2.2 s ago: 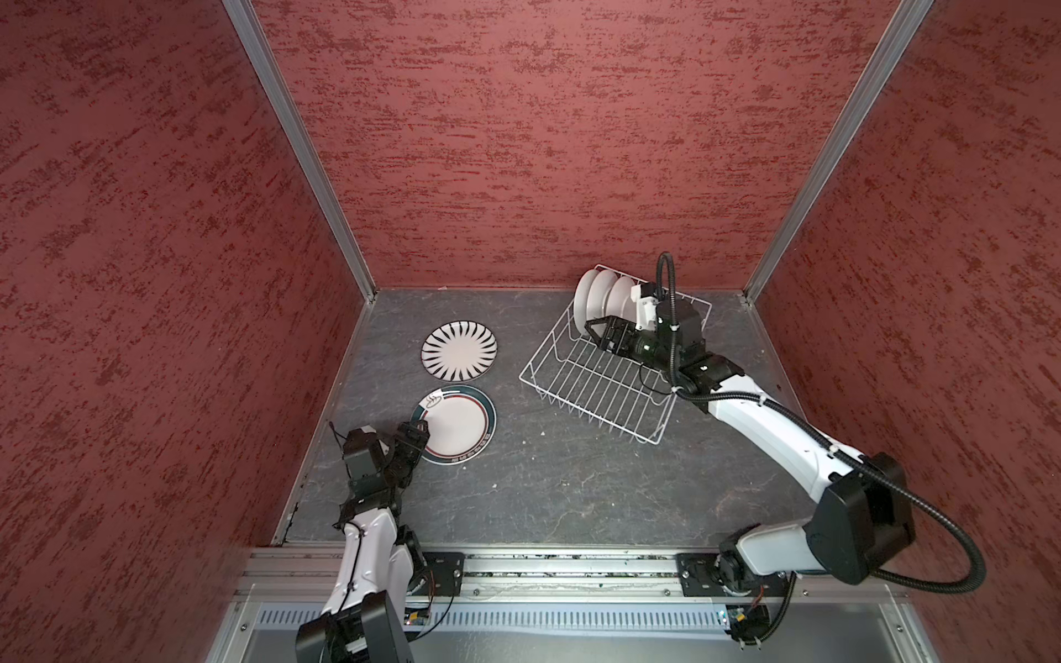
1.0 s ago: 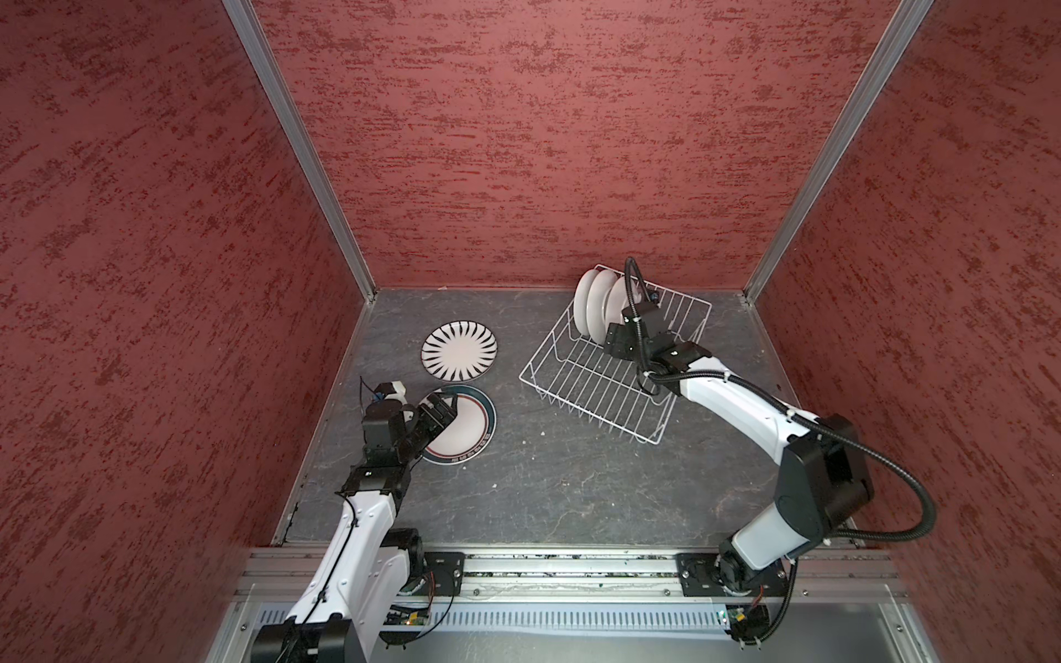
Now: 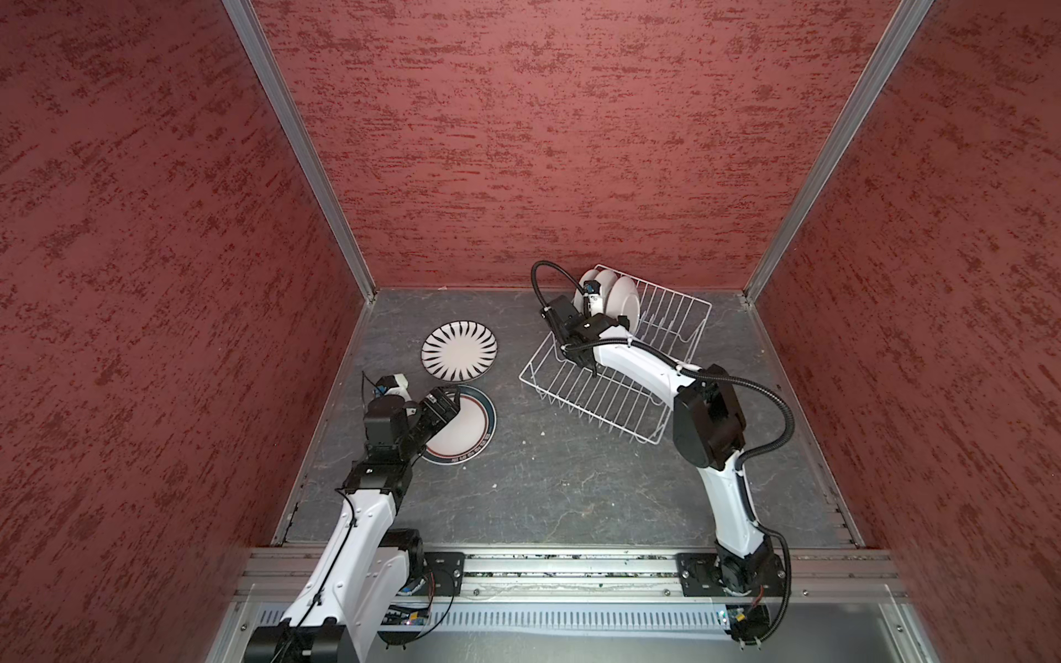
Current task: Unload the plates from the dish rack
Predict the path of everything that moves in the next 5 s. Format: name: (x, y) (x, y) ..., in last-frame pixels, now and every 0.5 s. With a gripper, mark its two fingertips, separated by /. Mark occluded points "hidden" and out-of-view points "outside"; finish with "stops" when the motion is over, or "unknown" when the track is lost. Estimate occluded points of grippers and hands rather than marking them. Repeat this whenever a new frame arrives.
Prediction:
orange sunburst plate: (622, 310) (622, 310) (622, 310) (624, 310) (625, 310) (626, 310) (627, 310) (627, 308) (625, 310) (628, 304) (634, 292)
robot's right gripper: (595, 323)/(628, 323) (594, 316)/(627, 313) (608, 314)/(638, 312) (616, 315)/(630, 314) (618, 310)/(628, 309) (621, 309)/(628, 309) (622, 309)/(627, 308) (626, 304)/(628, 304) (626, 307)/(627, 307) (627, 302)/(628, 302) (633, 289)/(634, 289)

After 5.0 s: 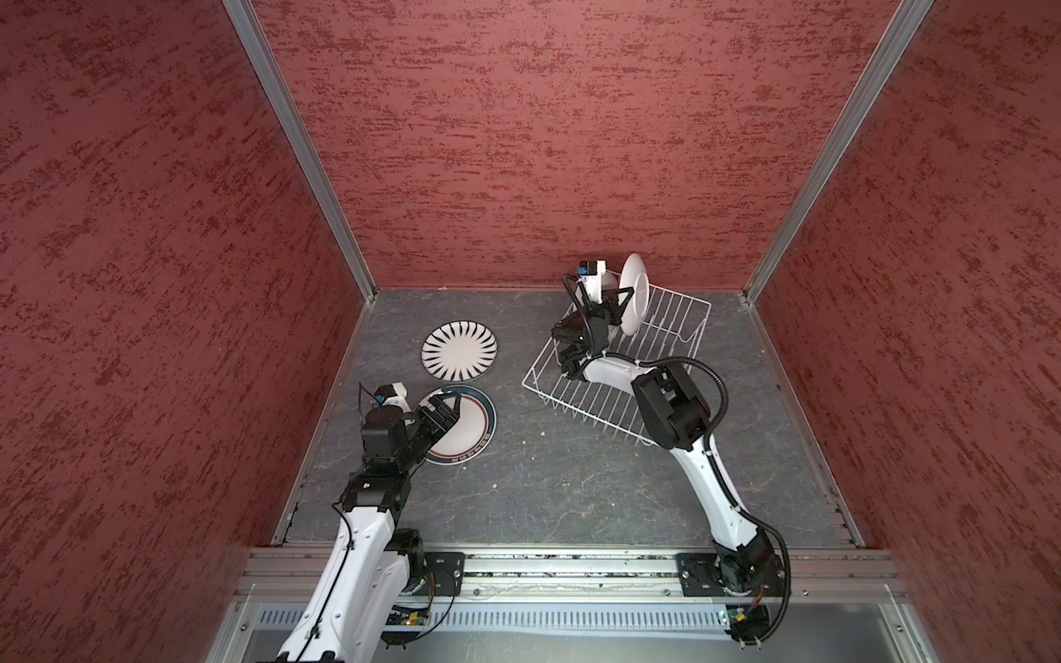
orange sunburst plate: (633, 293) (638, 278) (640, 260) (595, 265) (550, 319) (527, 348) (519, 359) (511, 361) (509, 365) stops
robot's left gripper: (437, 417)/(458, 394) (437, 417)/(459, 395) (440, 417)/(462, 395) (443, 407)/(464, 386) (453, 397)/(471, 378) (460, 389)/(475, 372) (467, 379)/(479, 366) (470, 376)/(476, 370) stops
robot's right gripper: (633, 290)/(634, 290) (635, 275)/(637, 275) (640, 257)/(642, 257) (622, 256)/(624, 256) (575, 305)/(577, 305) (555, 332)/(556, 332) (549, 344)/(550, 344) (541, 344)/(542, 344) (538, 349)/(539, 349) stops

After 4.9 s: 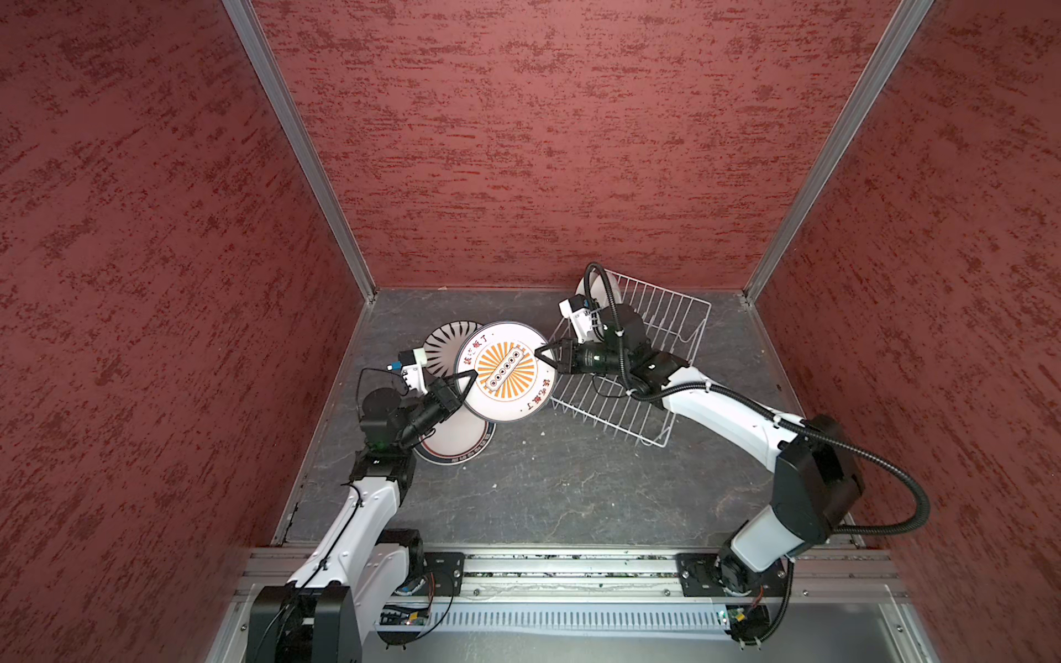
orange sunburst plate: (506, 371) (499, 375) (472, 386) (462, 399) (455, 410) (452, 418) stops
robot's left gripper: (475, 373)/(475, 373) (468, 378)/(469, 377) (444, 395)/(444, 394) (432, 412)/(433, 410) (426, 424)/(427, 422) (426, 430)/(426, 428) (425, 432)/(426, 430) (425, 431)/(427, 427) (421, 440)/(429, 419) (416, 444)/(430, 417) (411, 451)/(433, 419)
robot's right gripper: (534, 354)/(535, 354) (528, 341)/(543, 342) (535, 333)/(552, 335) (537, 331)/(554, 332) (539, 330)/(557, 331) (539, 329)/(557, 330) (539, 329)/(557, 330) (539, 329)/(557, 330) (539, 329)/(557, 330) (539, 329)/(557, 330) (548, 334)/(567, 334)

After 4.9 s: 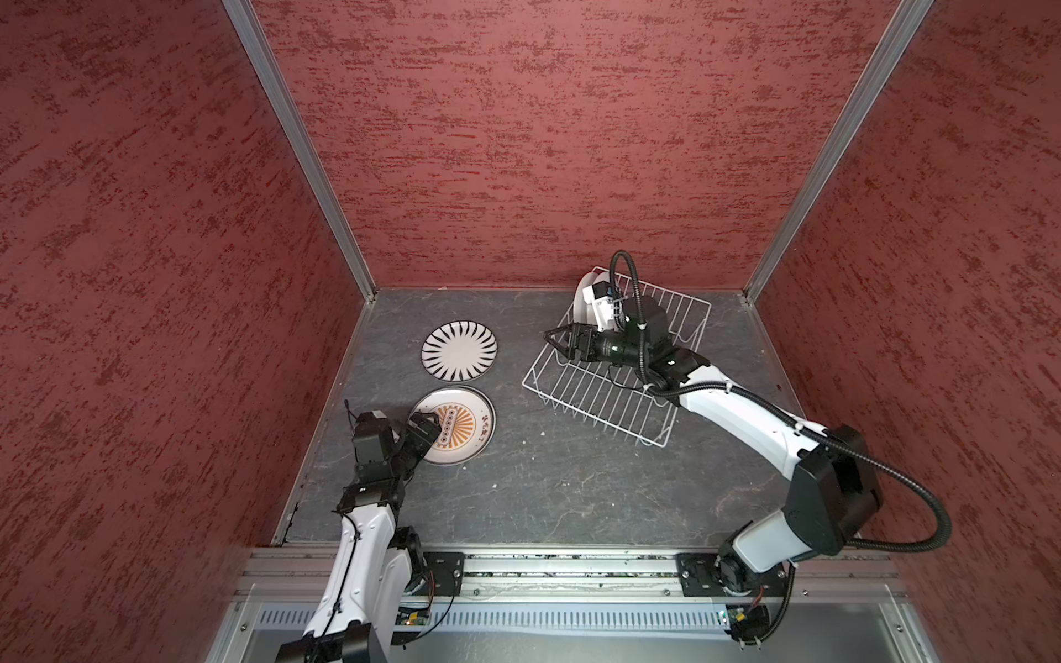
robot's right gripper: (545, 335)/(564, 336) (553, 334)/(572, 334) (574, 328)/(600, 331) (589, 315)/(619, 317) (579, 297)/(606, 296) (584, 305)/(605, 302) (587, 305)/(602, 302) (594, 304)/(604, 301) (598, 302)/(605, 300) (602, 307)/(611, 306) (606, 305)/(611, 304)

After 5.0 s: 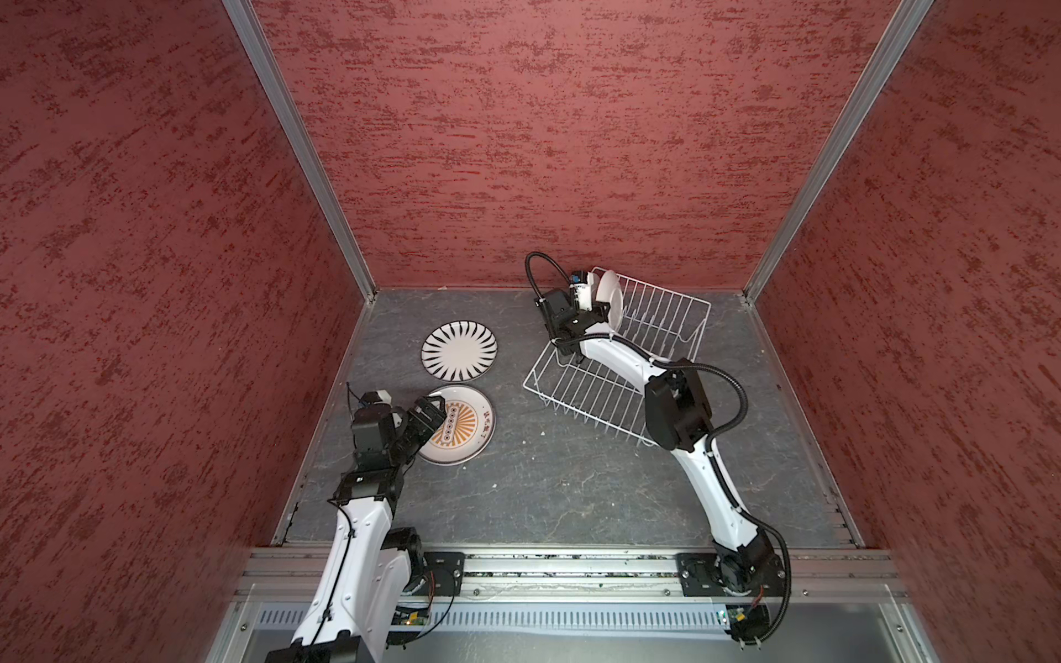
orange sunburst plate: (608, 305) (610, 305) (612, 305) (615, 295) (619, 275) (601, 262) (571, 280) (541, 316) (525, 339) (520, 356) (514, 364)
robot's left gripper: (419, 427)/(442, 399) (419, 427)/(442, 399) (419, 427)/(442, 399) (420, 427)/(443, 399) (421, 427)/(444, 399) (424, 420)/(447, 395) (439, 411)/(459, 388) (446, 403)/(463, 382) (458, 393)/(471, 376) (467, 391)/(480, 375) (470, 383)/(478, 373)
robot's right gripper: (606, 305)/(611, 304) (614, 303)/(616, 303) (617, 304)/(618, 304) (618, 301)/(619, 302) (623, 275)/(624, 276) (607, 256)/(609, 256) (583, 277)/(585, 277) (566, 306)/(568, 306) (553, 335)/(555, 336) (549, 351)/(550, 351) (542, 353)/(543, 354)

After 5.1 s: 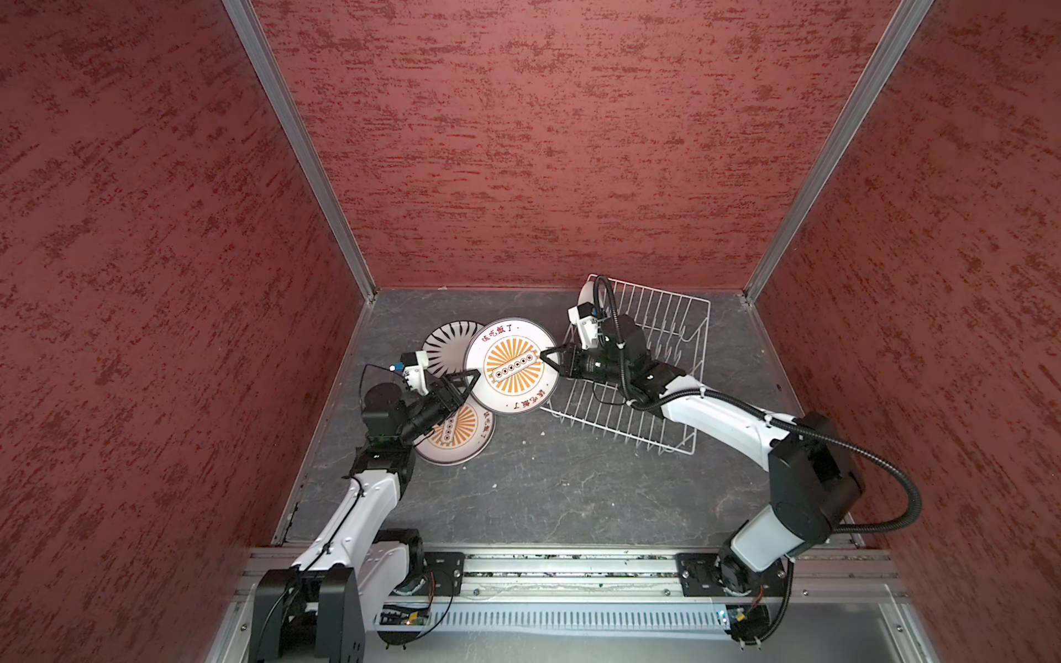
orange sunburst plate: (512, 365) (507, 366) (504, 371) (479, 379) (462, 396) (451, 407) (449, 413) (448, 418) stops
robot's left gripper: (471, 382)/(478, 373) (474, 375)/(477, 372) (473, 379)/(474, 379) (444, 393)/(445, 392) (433, 412)/(434, 410) (425, 425)/(426, 423) (424, 432)/(425, 430) (423, 435)/(424, 433) (419, 442)/(428, 423) (416, 443)/(440, 416) (408, 447)/(439, 419)
robot's right gripper: (541, 355)/(542, 355) (537, 355)/(538, 355) (528, 353)/(541, 355) (530, 349)/(552, 352) (534, 344)/(557, 347) stops

